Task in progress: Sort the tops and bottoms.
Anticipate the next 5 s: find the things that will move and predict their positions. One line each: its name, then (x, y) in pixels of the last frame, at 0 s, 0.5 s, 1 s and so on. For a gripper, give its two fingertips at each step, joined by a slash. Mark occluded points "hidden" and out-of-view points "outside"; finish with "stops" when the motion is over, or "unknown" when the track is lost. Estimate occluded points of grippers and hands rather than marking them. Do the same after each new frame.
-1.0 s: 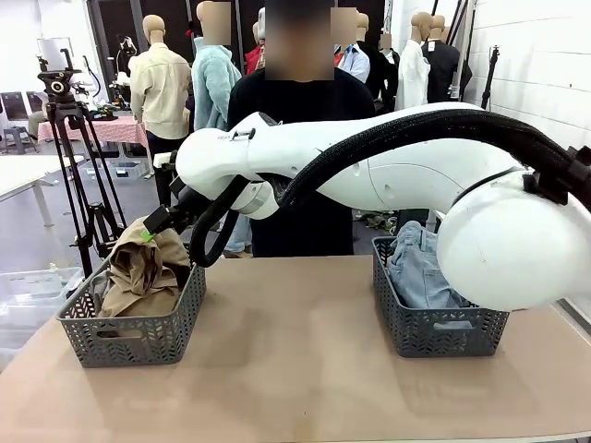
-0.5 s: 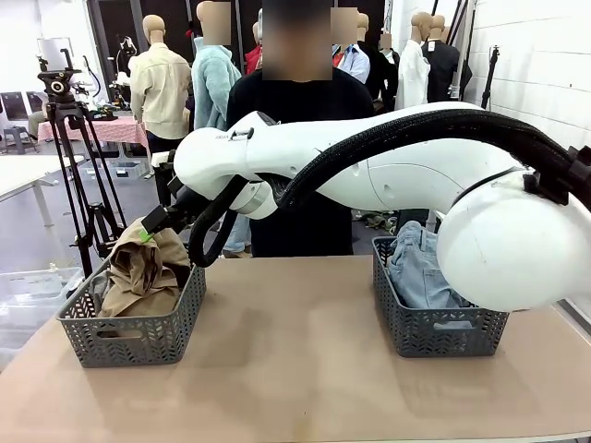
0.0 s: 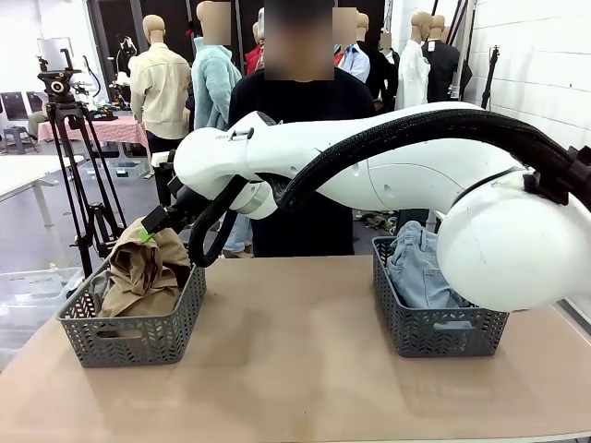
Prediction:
robot's right gripper: (177, 230)/(146, 236) (177, 230)/(146, 236) (177, 230)/(146, 236) (177, 230)/(146, 236) (177, 230)/(146, 236) (177, 230)/(146, 236) (177, 230)/(146, 236) (187, 220)/(157, 227) (259, 184)/(225, 190) (318, 177)/(281, 177) (313, 175)/(275, 175)

